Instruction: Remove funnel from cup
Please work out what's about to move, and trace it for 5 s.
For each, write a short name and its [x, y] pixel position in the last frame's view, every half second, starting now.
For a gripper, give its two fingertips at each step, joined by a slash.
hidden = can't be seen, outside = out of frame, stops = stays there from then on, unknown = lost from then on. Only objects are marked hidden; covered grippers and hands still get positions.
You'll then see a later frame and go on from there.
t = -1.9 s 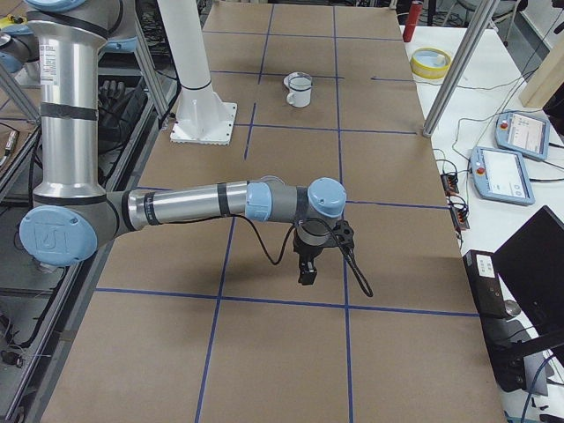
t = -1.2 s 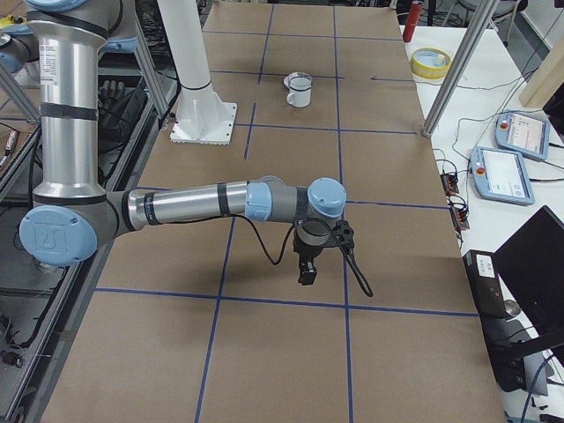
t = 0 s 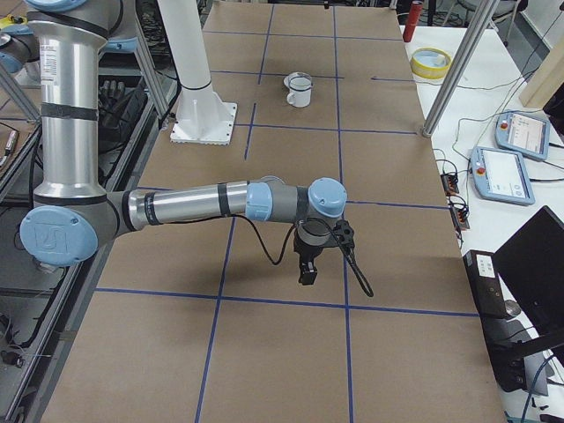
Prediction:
clear funnel: [300, 84] [300, 84] [300, 84] [300, 84] [299, 82] [298, 81] [315, 77] [338, 73] [359, 73] [370, 84] [375, 89]
robot's left gripper: [329, 9]/[327, 15] [322, 45]/[324, 53] [308, 76]/[311, 86] [302, 85]/[304, 94] [301, 89]/[302, 94] [301, 90]/[301, 90] [302, 70]/[302, 70] [336, 58]/[336, 58] [372, 70]/[372, 70] [383, 80]/[383, 80] [380, 84]/[384, 83]

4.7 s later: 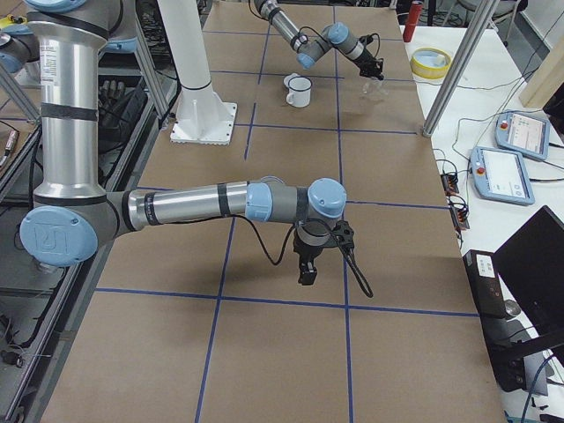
robot's left gripper: [382, 82]/[383, 82] [378, 85]/[384, 82] [359, 71]/[372, 70] [332, 53]/[333, 59] [310, 55]/[310, 64] [300, 68]/[300, 78] [296, 73]/[296, 82] [297, 77]/[297, 83] stops

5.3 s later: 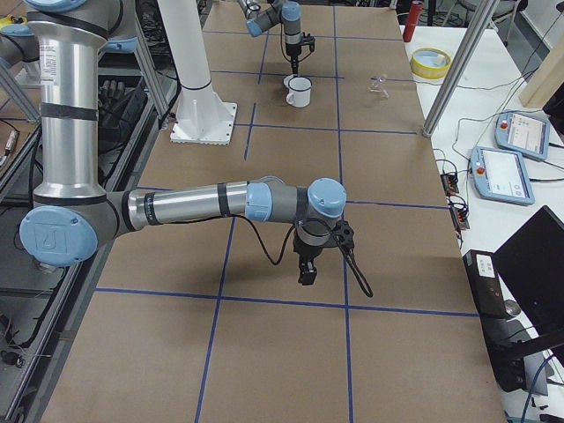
white lid with knob: [294, 81] [298, 76] [301, 71] [303, 71] [302, 76] [301, 78] stops
robot's left gripper: [296, 79]/[297, 83] [296, 64]/[296, 68] [301, 59]/[301, 63] [306, 70]/[306, 74] [304, 73]/[304, 78] [302, 76]/[302, 80] [302, 77]/[302, 81] [303, 79]/[303, 83] [302, 79]/[303, 83] [303, 68]/[303, 78] [318, 36]/[314, 45]

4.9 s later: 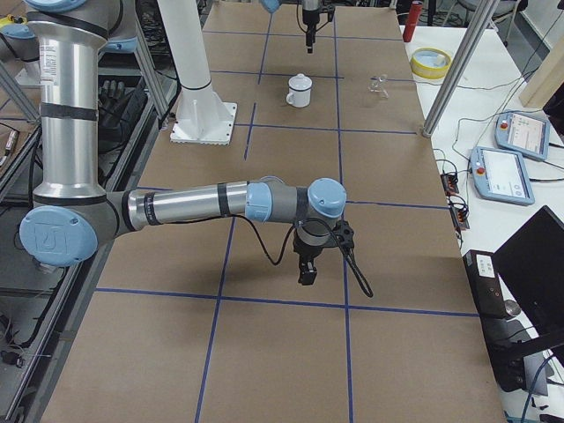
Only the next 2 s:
robot's left gripper: [313, 47]/[310, 57] [321, 12]/[320, 20] outside/[313, 6] outside outside

